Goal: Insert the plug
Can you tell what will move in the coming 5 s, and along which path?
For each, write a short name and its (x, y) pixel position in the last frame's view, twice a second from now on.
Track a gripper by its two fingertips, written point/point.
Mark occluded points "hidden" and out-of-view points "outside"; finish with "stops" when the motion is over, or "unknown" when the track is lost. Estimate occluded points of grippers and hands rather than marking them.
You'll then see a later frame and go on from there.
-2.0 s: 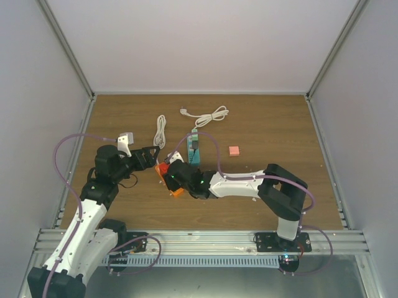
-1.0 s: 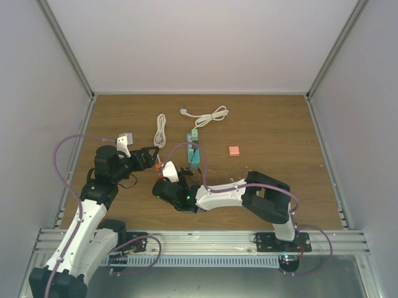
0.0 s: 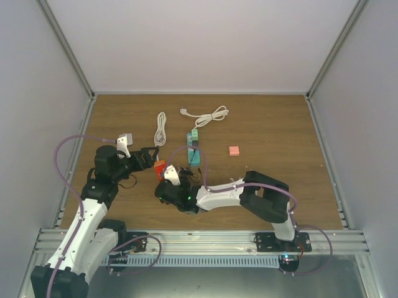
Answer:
pink plug adapter: (234, 151) (234, 151) (234, 151) (234, 151) (234, 151) hidden hidden hidden hidden hidden (217, 162)
robot's left gripper: (141, 152)/(157, 148) (139, 151)/(155, 147) (136, 151)/(153, 147) (136, 151)/(152, 146) (136, 151)/(152, 147) (144, 152)/(157, 149) (146, 152)/(158, 149) (146, 152)/(159, 150) (146, 152)/(159, 150) (147, 152)/(159, 150) (158, 153)/(171, 156)
robot's right gripper: (160, 187)/(177, 178) (160, 182)/(178, 171) (169, 167)/(169, 167) (163, 173)/(163, 173) (163, 173)/(180, 162) (222, 147)/(244, 147) (229, 154)/(245, 154) (227, 151)/(240, 151) (228, 149)/(238, 149) (228, 148)/(238, 148) (211, 165)/(218, 161)

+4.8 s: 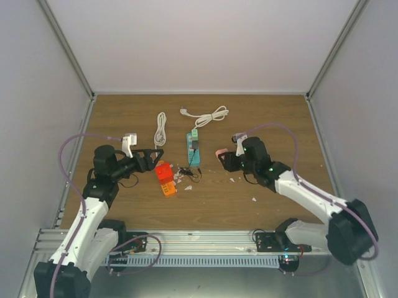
pink plug adapter: (222, 154) (205, 178) (202, 182) (201, 184) (200, 186) (202, 187) (200, 186) (193, 178) stops
robot's left gripper: (151, 151)/(163, 151) (177, 162)/(188, 163) (181, 174)/(192, 171) (189, 189)/(201, 183) (194, 189)/(204, 183) (198, 188)/(202, 185) (198, 186)/(202, 184) (190, 177)/(194, 175) (188, 180)/(192, 177) stops
robot's right gripper: (219, 156)/(228, 155) (203, 182)/(210, 176) (199, 187)/(207, 180) (198, 189)/(206, 181) (196, 192)/(204, 184) (197, 192)/(205, 183) (200, 188)/(219, 172) (192, 209)/(209, 190) (196, 197)/(212, 184) (188, 195)/(202, 180) (187, 188)/(200, 174)

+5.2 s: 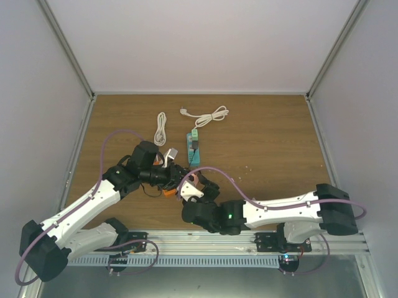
robot's left gripper: (189, 181)/(192, 179) (188, 181)/(192, 178) (186, 182)/(197, 173) (164, 155)/(177, 145) (142, 156)/(159, 149) (127, 157)/(146, 147) (123, 161)/(141, 149) stops
robot's right gripper: (188, 188)/(199, 174) (189, 183)/(196, 175) (191, 182)/(198, 175) (193, 181)/(201, 173) (167, 167)/(176, 160) (153, 167)/(162, 161) (156, 171)/(164, 165) (160, 170)/(168, 166) (157, 172)/(165, 168) stops

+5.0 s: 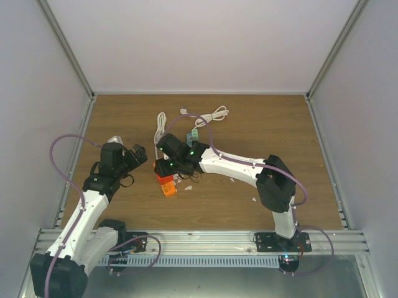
pink plug adapter: hidden hidden hidden hidden hidden (156, 179) (135, 202) (126, 215) stops
robot's left gripper: (125, 160)/(143, 148) (127, 160)/(145, 149) (128, 161)/(146, 149) (128, 161)/(146, 149) (128, 161)/(146, 150) (129, 161)/(147, 150) (130, 162)/(147, 150) (127, 165)/(145, 152) (110, 173)/(122, 156) (113, 173)/(124, 156) (114, 173)/(124, 156)
robot's right gripper: (156, 171)/(165, 168) (158, 171)/(167, 169) (159, 173)/(167, 170) (158, 172)/(167, 170) (158, 172)/(167, 170) (155, 173)/(175, 166) (157, 174)/(178, 166) (147, 189)/(166, 172) (142, 222)/(149, 198) (136, 231)/(132, 207) (131, 228)/(125, 210)

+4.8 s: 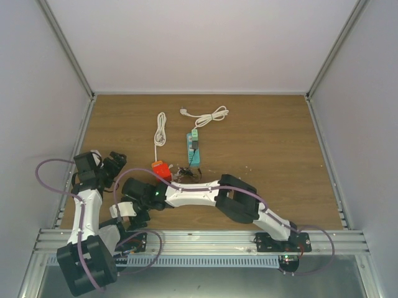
pink plug adapter: (126, 215) (126, 217) (126, 217) (129, 216) (142, 206) (165, 184) (178, 170) (183, 170) (183, 169) (182, 168) (167, 156)
robot's left gripper: (113, 173)/(124, 156) (114, 173)/(125, 156) (115, 172)/(125, 155) (114, 172)/(124, 155) (118, 168)/(128, 153) (146, 158)/(155, 152) (165, 158)/(175, 161) (176, 165)/(185, 168) (182, 167)/(186, 169) (184, 167)/(186, 168) (159, 152)/(165, 151)
robot's right gripper: (128, 230)/(122, 211) (133, 227)/(127, 210) (130, 226)/(125, 210) (129, 221)/(126, 212) (141, 213)/(139, 202) (169, 190)/(172, 178) (179, 177)/(184, 166) (181, 176)/(186, 165) (182, 175)/(187, 165) (183, 174)/(188, 164) (190, 165)/(210, 147)

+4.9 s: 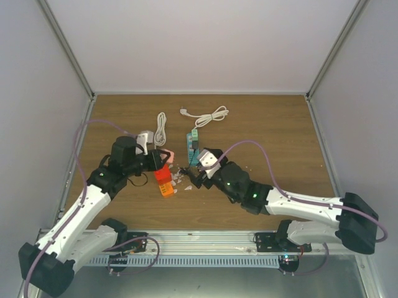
robot's left gripper: (164, 155)/(169, 154) (140, 158)/(147, 155) (149, 166)/(156, 163) (155, 171)/(162, 168) (157, 170)/(164, 167) (156, 169)/(163, 166) (157, 165)/(164, 163) (162, 164)/(169, 162) (154, 170)/(161, 167) stops
robot's right gripper: (186, 168)/(205, 148) (201, 153)/(225, 147) (211, 148)/(236, 147) stops

